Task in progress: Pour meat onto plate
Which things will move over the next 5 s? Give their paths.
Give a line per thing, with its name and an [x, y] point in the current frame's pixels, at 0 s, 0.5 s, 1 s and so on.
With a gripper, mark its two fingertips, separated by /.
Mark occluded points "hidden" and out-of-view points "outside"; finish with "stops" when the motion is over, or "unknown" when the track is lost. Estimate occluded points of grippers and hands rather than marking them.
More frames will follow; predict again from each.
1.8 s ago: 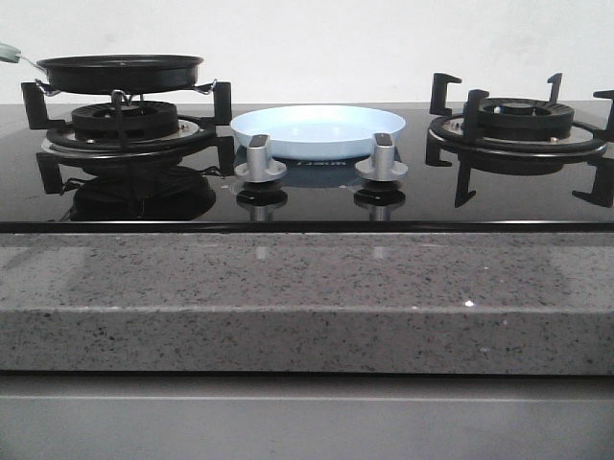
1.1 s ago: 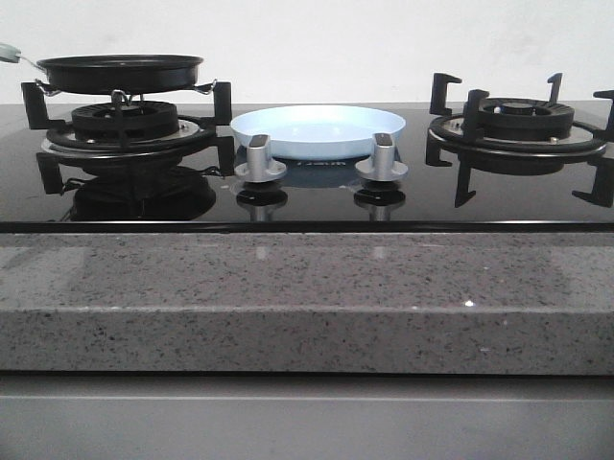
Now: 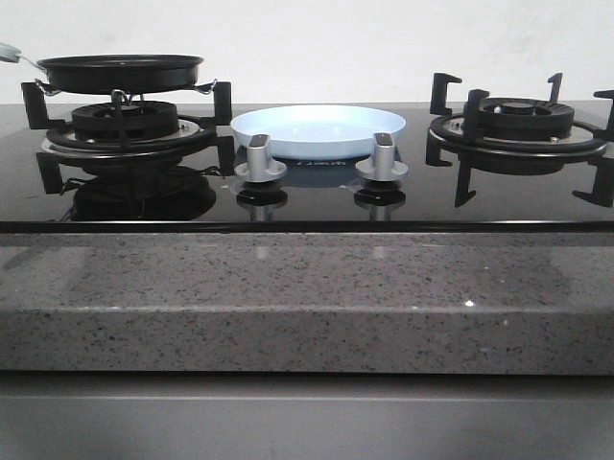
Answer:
light blue plate: [318, 131] [318, 131] [318, 131] [318, 131] [318, 131] [318, 131] [318, 131] [318, 131] [318, 131] [319, 138] [321, 78]
robot's right gripper: outside outside outside outside outside [461, 25]/[508, 33] [394, 64]/[432, 69] [374, 101]/[403, 103] [374, 120]/[399, 121] [382, 123]/[385, 124] [384, 66]/[387, 67]

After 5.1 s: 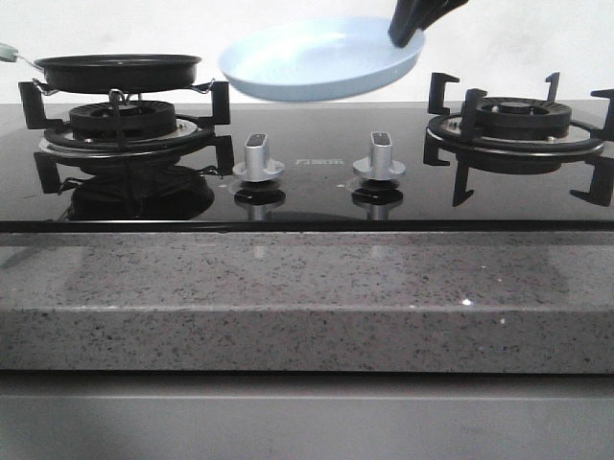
light blue plate: [321, 59] [325, 119] [322, 140] stops
black frying pan: [119, 74] [119, 74] [119, 74] [119, 74] [119, 74] [119, 74] [121, 70] [125, 63] [128, 57] [160, 48] [207, 37]
brown meat pieces: hidden hidden hidden hidden hidden hidden hidden hidden [129, 54] [158, 51] [202, 48]
robot's right gripper: [391, 31]/[393, 31] [407, 75]/[410, 76] [405, 104]/[408, 105] stops

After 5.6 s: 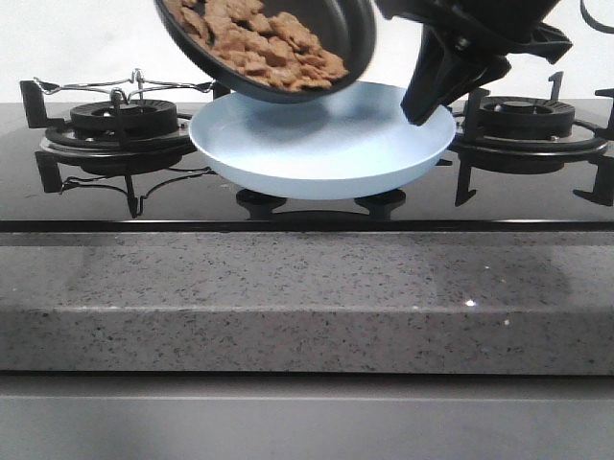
black frying pan: [264, 24] [283, 33] [269, 25] [274, 16] [249, 15] [201, 16] [150, 18] [119, 53] [123, 71] stops
brown meat pieces: [255, 43] [282, 93] [286, 133] [288, 138] stops

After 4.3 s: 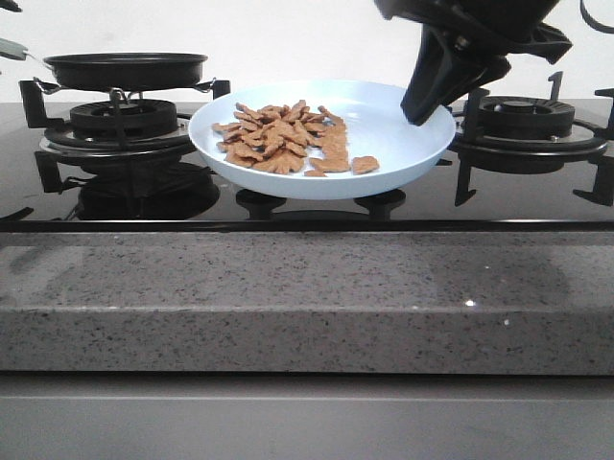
light blue plate: [322, 140] [322, 140] [322, 140] [322, 140] [322, 140] [344, 77] [347, 69] [332, 118] [327, 134] stops
brown meat pieces: [288, 139] [288, 139] [288, 139] [288, 139] [288, 139] [312, 78] [318, 70] [306, 117] [300, 132] stops
robot's right gripper: [405, 104]/[408, 105] [405, 104]/[408, 105] [405, 104]/[408, 105] [405, 104]/[408, 105] [405, 104]/[408, 105] [434, 29]/[437, 30] [406, 49]/[409, 50] [391, 109]/[394, 110] [378, 102]/[404, 110] [442, 6]/[478, 16] outside

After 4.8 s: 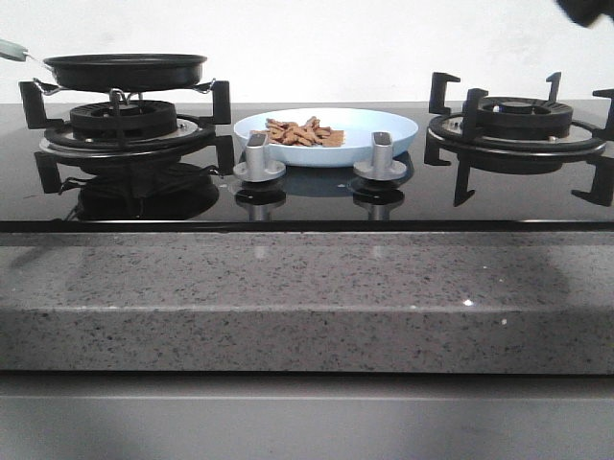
robot's right gripper: outside/[610, 7] outside outside outside outside outside outside outside outside outside outside

